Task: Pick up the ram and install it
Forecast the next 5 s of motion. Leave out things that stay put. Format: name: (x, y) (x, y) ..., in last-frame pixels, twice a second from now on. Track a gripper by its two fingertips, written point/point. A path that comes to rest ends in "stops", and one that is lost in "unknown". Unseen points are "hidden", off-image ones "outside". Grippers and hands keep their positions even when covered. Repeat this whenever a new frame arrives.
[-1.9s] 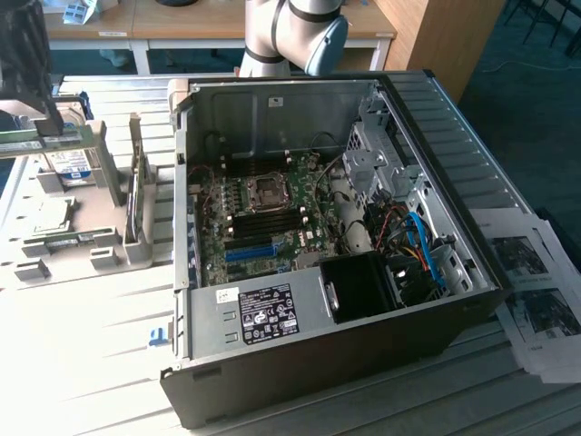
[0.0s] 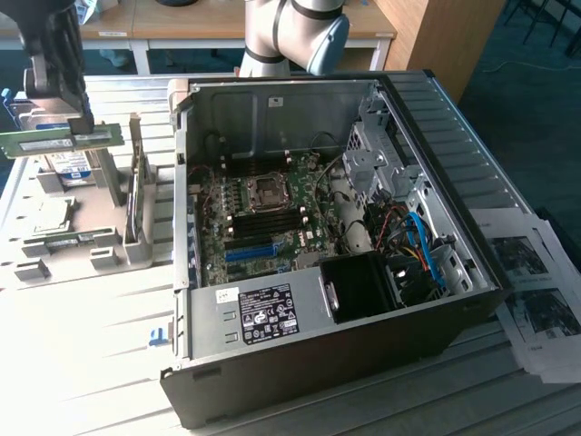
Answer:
green RAM stick: (58, 140) (66, 140) (75, 139) (84, 139) (93, 138) (102, 137) (111, 136) (119, 136) (128, 135) (139, 135) (149, 134)
black robot gripper: (82, 134)/(83, 130) (90, 133)/(92, 129) (98, 132)/(100, 128) (106, 131)/(108, 128) (114, 131)/(116, 127) (123, 131)/(125, 127) (132, 130)/(133, 126) (140, 129)/(142, 126) (149, 129)/(151, 125) (160, 128)/(161, 125) (170, 127)/(171, 124)

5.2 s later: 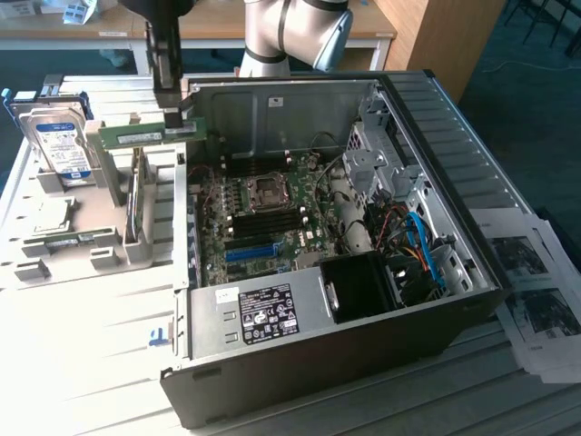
green RAM stick: (153, 134) (162, 133) (172, 133) (181, 132) (191, 132) (202, 131) (215, 130) (226, 129) (234, 129) (242, 128) (249, 128)
black robot gripper: (174, 127)/(175, 124) (182, 127)/(183, 123) (193, 126)/(193, 123) (202, 126)/(203, 122) (212, 125)/(212, 122) (224, 124)/(224, 120) (236, 123)/(236, 120) (247, 123)/(247, 119) (256, 122)/(255, 119) (263, 122)/(263, 118) (271, 122)/(270, 118)

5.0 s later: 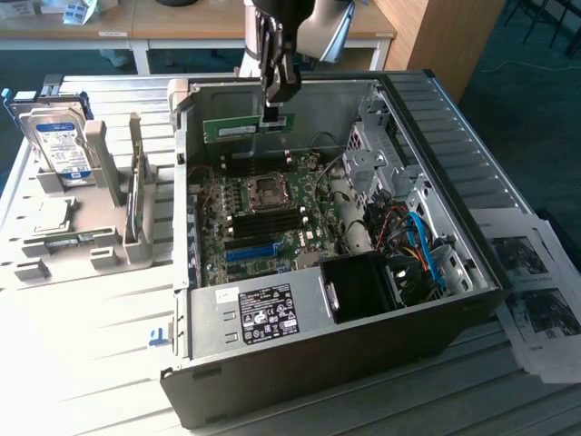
green RAM stick: (249, 128) (256, 128) (260, 127) (262, 127) (263, 127) (263, 127) (263, 129) (263, 132) (263, 137) (263, 143) (262, 147)
black robot gripper: (271, 122)/(270, 118) (277, 121)/(276, 117) (281, 121)/(280, 117) (283, 121)/(282, 117) (284, 121)/(283, 117) (284, 121)/(283, 117) (284, 123)/(283, 119) (284, 126)/(283, 123) (284, 131)/(283, 128) (283, 137)/(282, 133) (283, 142)/(282, 138)

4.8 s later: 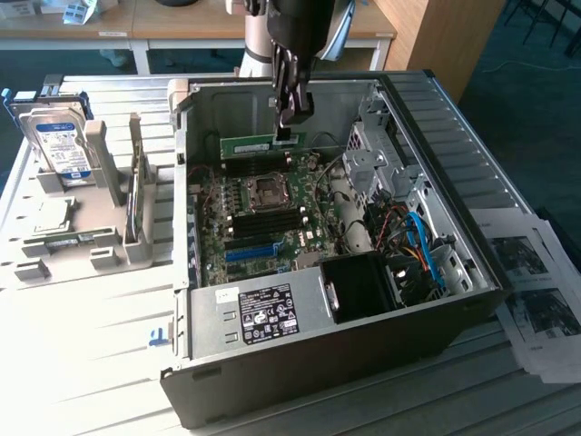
green RAM stick: (262, 145) (262, 150) (262, 154) (262, 160) stops
black robot gripper: (283, 140)/(282, 136) (283, 144)/(282, 141) (283, 149)/(282, 145) (282, 154)/(281, 151) stops

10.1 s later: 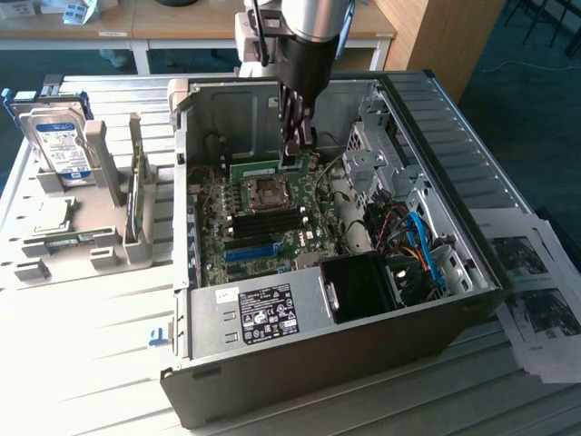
green RAM stick: (269, 170) (269, 171) (269, 171) (269, 172) (269, 173) (269, 175) (269, 178) (269, 181) (269, 185) (269, 190) (269, 193)
black robot gripper: (289, 165)/(288, 162) (289, 166)/(288, 162) (289, 166)/(288, 163) (289, 167)/(288, 163) (288, 169)/(287, 166) (288, 171)/(287, 168) (288, 174)/(287, 171) (288, 178)/(287, 174) (287, 182)/(287, 178) (287, 187)/(286, 183) (287, 190)/(286, 186)

